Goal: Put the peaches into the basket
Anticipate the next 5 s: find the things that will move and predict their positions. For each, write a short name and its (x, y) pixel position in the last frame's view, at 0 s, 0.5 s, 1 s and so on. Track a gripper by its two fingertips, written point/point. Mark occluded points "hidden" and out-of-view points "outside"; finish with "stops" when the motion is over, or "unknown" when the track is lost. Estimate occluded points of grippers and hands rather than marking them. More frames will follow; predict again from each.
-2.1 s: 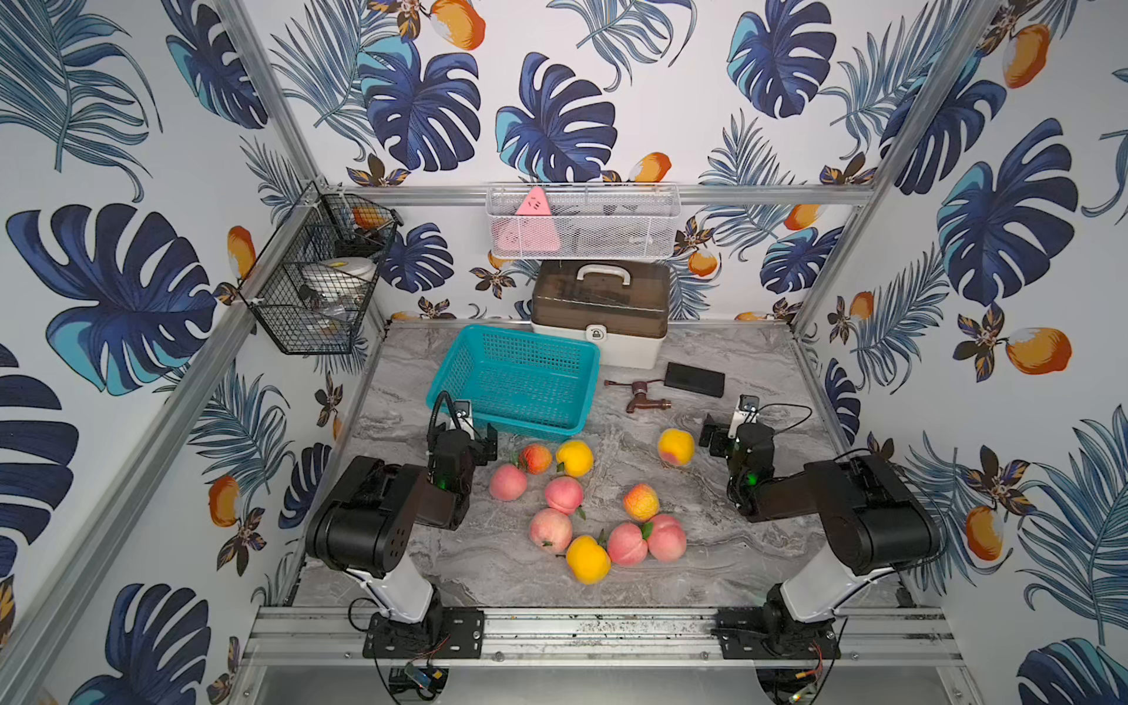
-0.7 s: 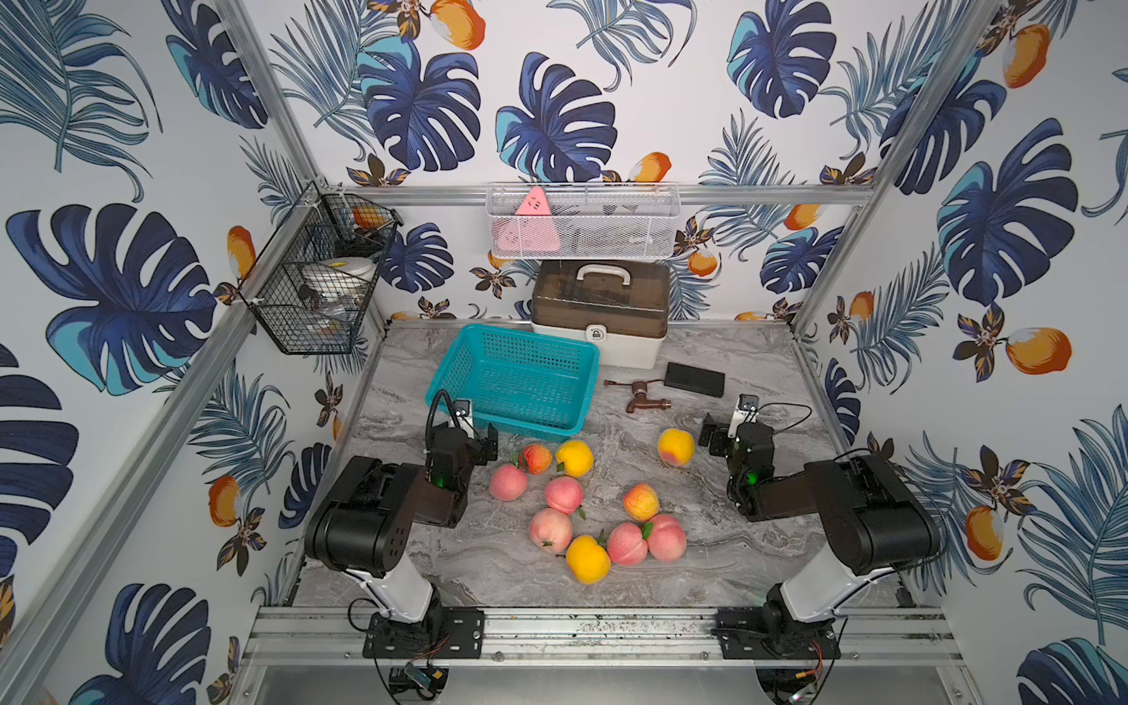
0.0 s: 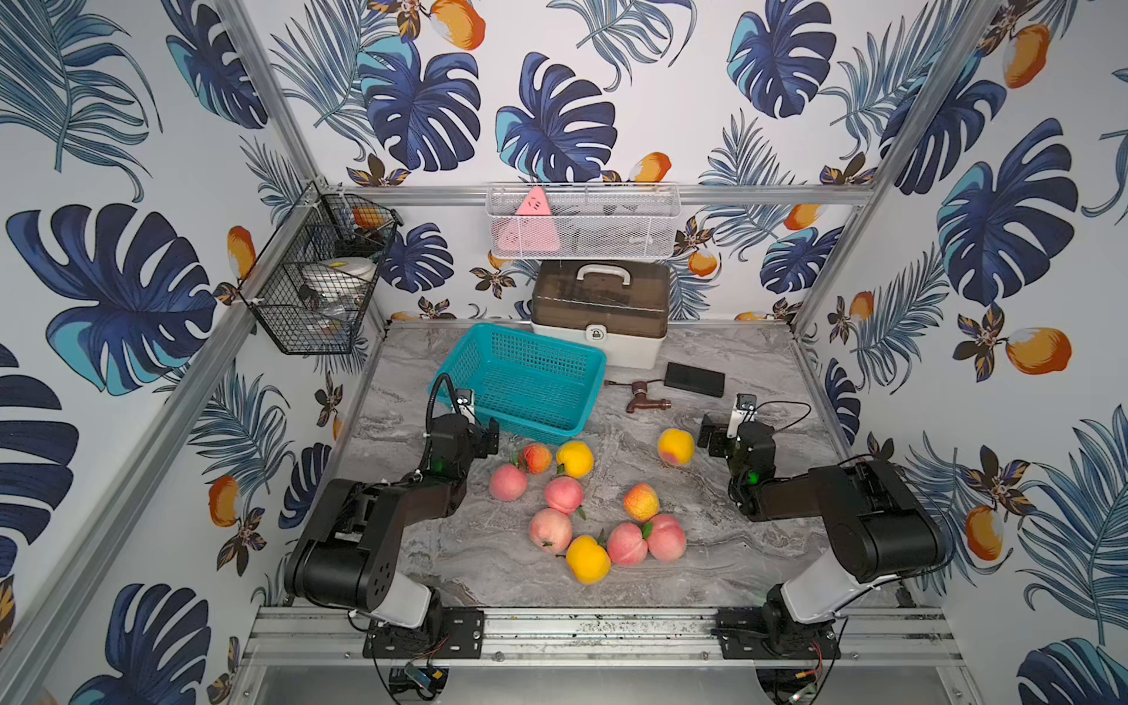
robot's left gripper: (450, 418)/(492, 421) (457, 421)/(501, 428) (452, 422)/(500, 420) (476, 460)/(524, 460) (482, 485)/(528, 485) (489, 482)/(533, 482) (490, 483)/(533, 485) (496, 481)/(527, 482) (497, 477)/(530, 479) (520, 449)/(554, 451) (531, 410)/(564, 411)
robot's right gripper: (706, 417)/(750, 421) (696, 398)/(742, 397) (689, 379)/(737, 378) (666, 419)/(710, 412) (640, 463)/(679, 450) (627, 482)/(663, 465) (624, 472)/(660, 455) (623, 472)/(659, 455) (620, 472)/(651, 449) (617, 460)/(648, 437) (602, 433)/(635, 412)

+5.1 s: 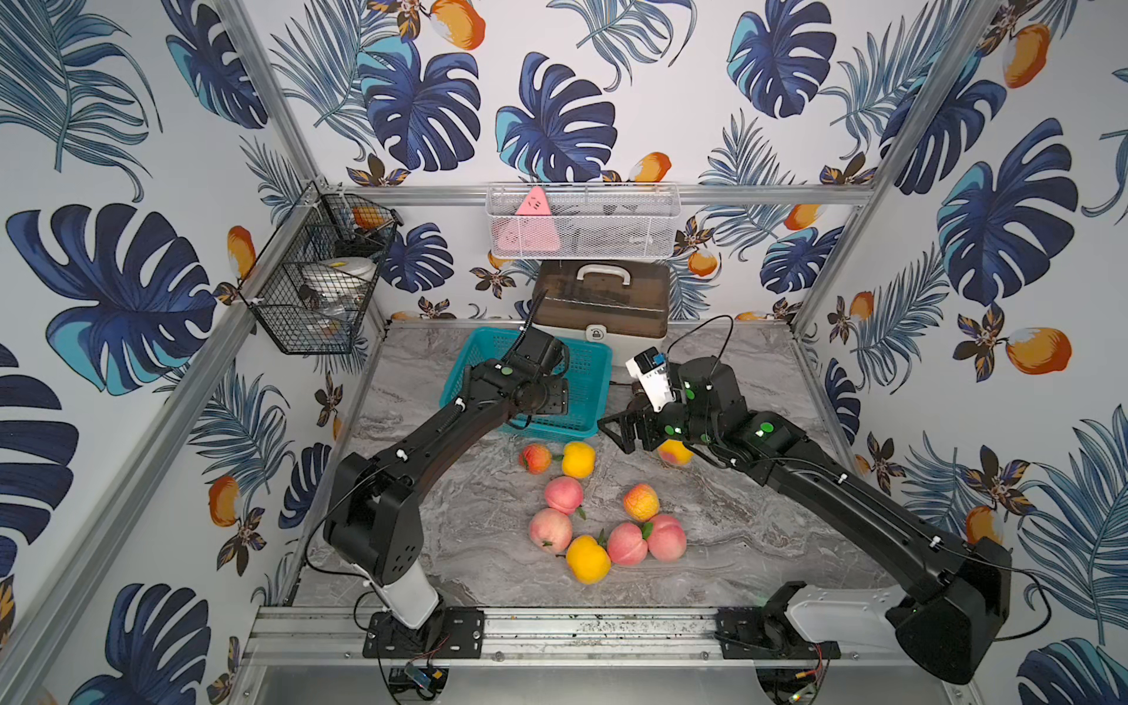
robot's left gripper: (530, 399)/(562, 400) (518, 365)/(549, 363) (503, 365)/(531, 363) (492, 370)/(520, 369) (488, 370)/(516, 370) (486, 375)/(515, 375) (481, 373)/(518, 372) (480, 368)/(522, 366) (518, 403)/(562, 407) (546, 419)/(589, 431) (570, 433)/(610, 445)
robot's right gripper: (599, 424)/(633, 403) (588, 407)/(620, 390) (571, 388)/(601, 373) (571, 386)/(602, 372) (572, 387)/(603, 373) (578, 384)/(609, 372) (590, 373)/(624, 363) (618, 392)/(657, 385) (631, 417)/(672, 414) (648, 437)/(690, 438) (659, 442)/(701, 447)

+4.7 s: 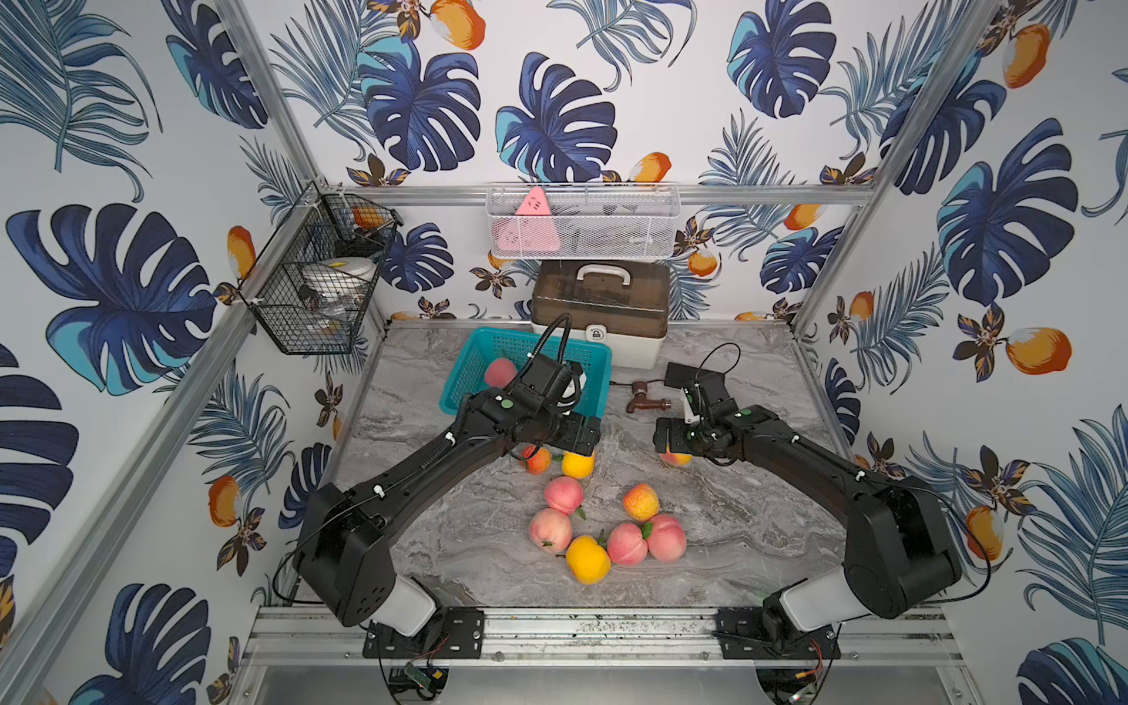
yellow peach: (675, 448) (675, 448) (675, 448) (675, 444) (668, 434) (640, 432) (623, 436) (610, 436) (604, 433) (601, 429) (590, 413)
robot's left gripper: (557, 426)/(599, 438) (574, 435)/(614, 446) (576, 435)/(615, 446) (579, 437)/(618, 446) (580, 435)/(618, 438) (573, 418)/(608, 413) (581, 417)/(613, 412) (590, 428)/(620, 424) (593, 432)/(620, 428) (596, 434)/(617, 431) (584, 420)/(607, 416)
robot's right gripper: (655, 439)/(697, 443) (658, 444)/(700, 449) (655, 446)/(695, 452) (660, 447)/(692, 452) (651, 437)/(683, 436) (622, 438)/(652, 423) (607, 449)/(634, 425) (591, 447)/(616, 420) (585, 443)/(610, 418) stops

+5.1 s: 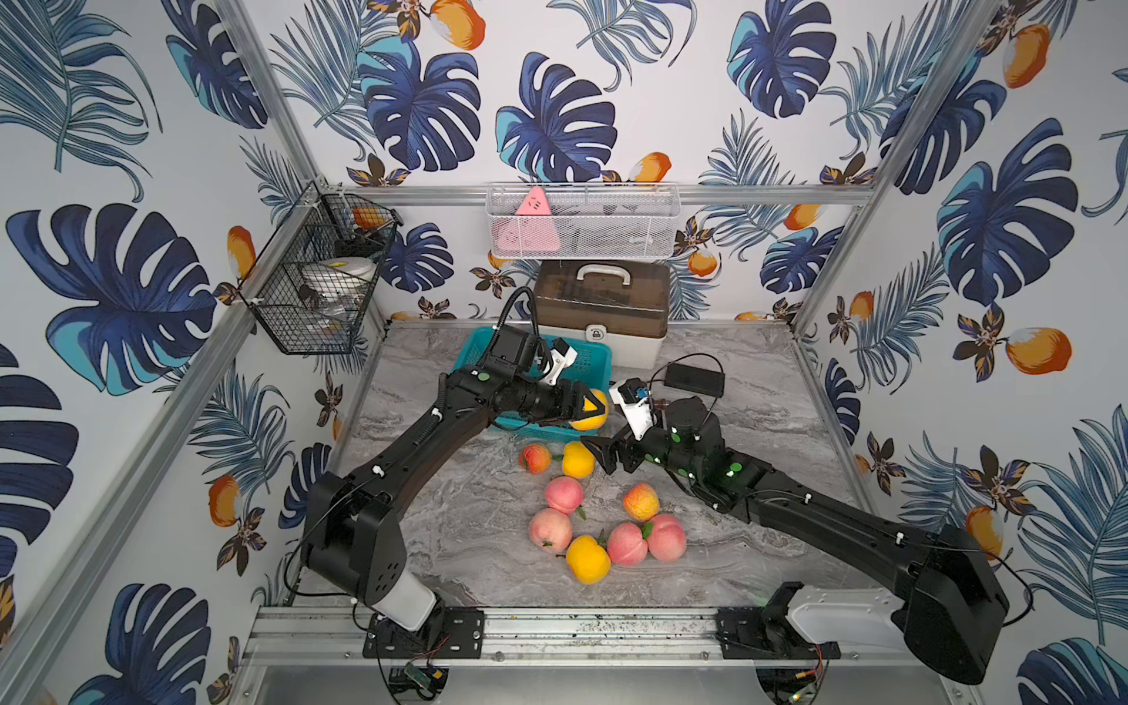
yellow peach: (587, 409) (567, 381) (567, 363) hidden hidden hidden hidden hidden hidden (534, 372) (534, 370)
robot's left gripper: (580, 415)/(602, 410) (556, 385)/(584, 383) (555, 366)/(584, 365) (540, 368)/(568, 368) (529, 365)/(557, 367) (525, 370)/(552, 374) (522, 373)/(548, 377) (517, 376)/(543, 380) (516, 378)/(544, 382) (512, 368)/(548, 372) (511, 364)/(551, 369)
robot's right gripper: (582, 438)/(615, 408) (592, 425)/(630, 400) (600, 411)/(639, 389) (611, 413)/(650, 394) (609, 412)/(645, 394) (610, 408)/(645, 390) (598, 416)/(628, 396) (595, 416)/(623, 396) (596, 414)/(625, 395) (599, 412)/(630, 394) (611, 416)/(645, 400)

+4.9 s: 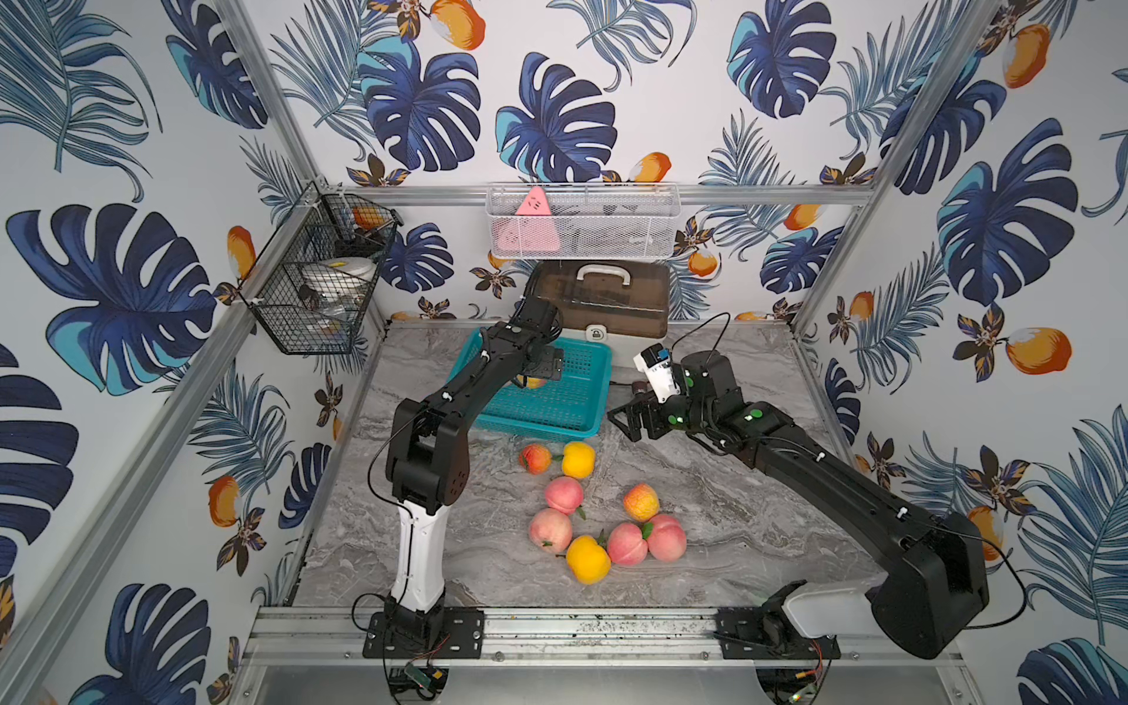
robot's left gripper: (511, 363)/(551, 368) (506, 387)/(549, 392) (515, 434)/(559, 445) (521, 492)/(566, 501) (526, 524)/(571, 527) (525, 530)/(570, 534) (528, 530)/(573, 534) (530, 532)/(571, 536) (532, 530)/(567, 533) (528, 519)/(564, 522) (534, 490)/(571, 493)
robot's right gripper: (609, 415)/(642, 398) (609, 442)/(647, 423) (608, 478)/(647, 457) (603, 518)/(634, 485) (603, 554)/(626, 514) (601, 554)/(622, 514) (600, 554)/(621, 514) (601, 550)/(624, 511) (600, 548)/(624, 509) (595, 535)/(620, 497) (589, 523)/(616, 486)

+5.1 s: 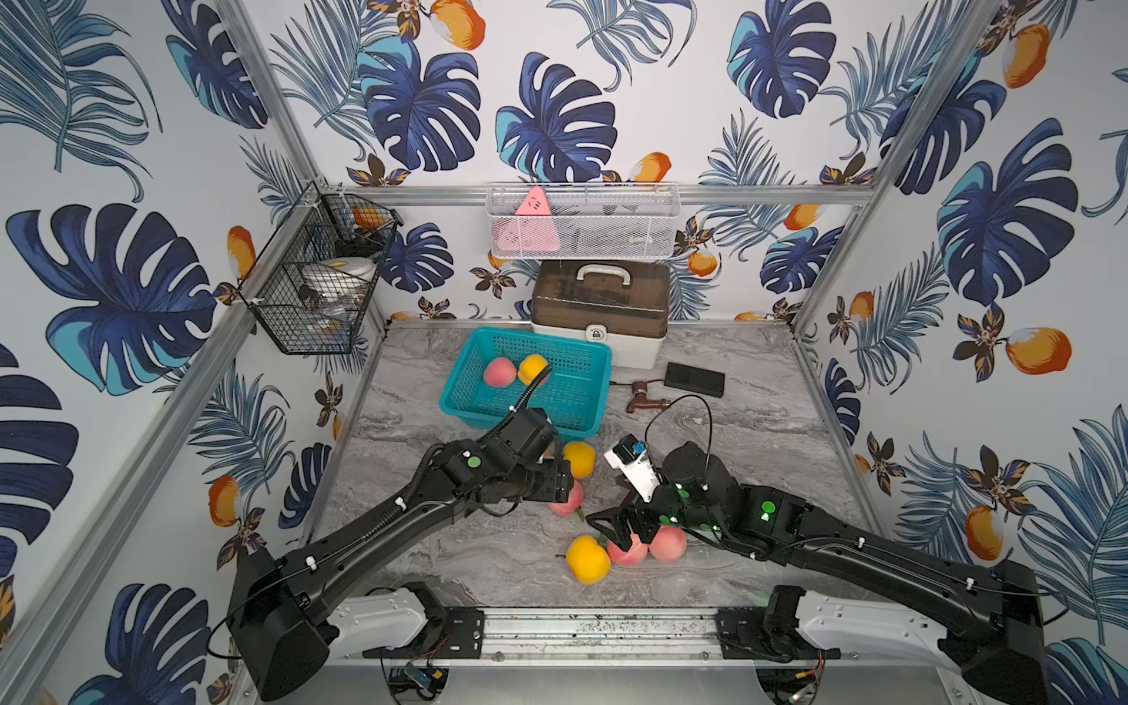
pale pink peach: hidden (564, 404) hidden hidden hidden hidden hidden hidden (578, 379) stops
robot's left gripper: (533, 481)/(571, 484) (537, 424)/(572, 422) (551, 389)/(585, 388) (555, 370)/(588, 375) (558, 374)/(588, 380) (560, 369)/(589, 376) (554, 375)/(584, 383) (552, 374)/(587, 383) (556, 356)/(594, 365) (545, 369)/(586, 375) (542, 412)/(585, 420)
robot's right gripper: (588, 519)/(616, 482) (584, 452)/(615, 428) (591, 422)/(623, 405) (603, 415)/(635, 401) (606, 409)/(638, 396) (607, 408)/(639, 397) (615, 405)/(646, 395) (618, 400)/(649, 391) (621, 395)/(652, 387) (626, 414)/(658, 405) (616, 466)/(652, 449)

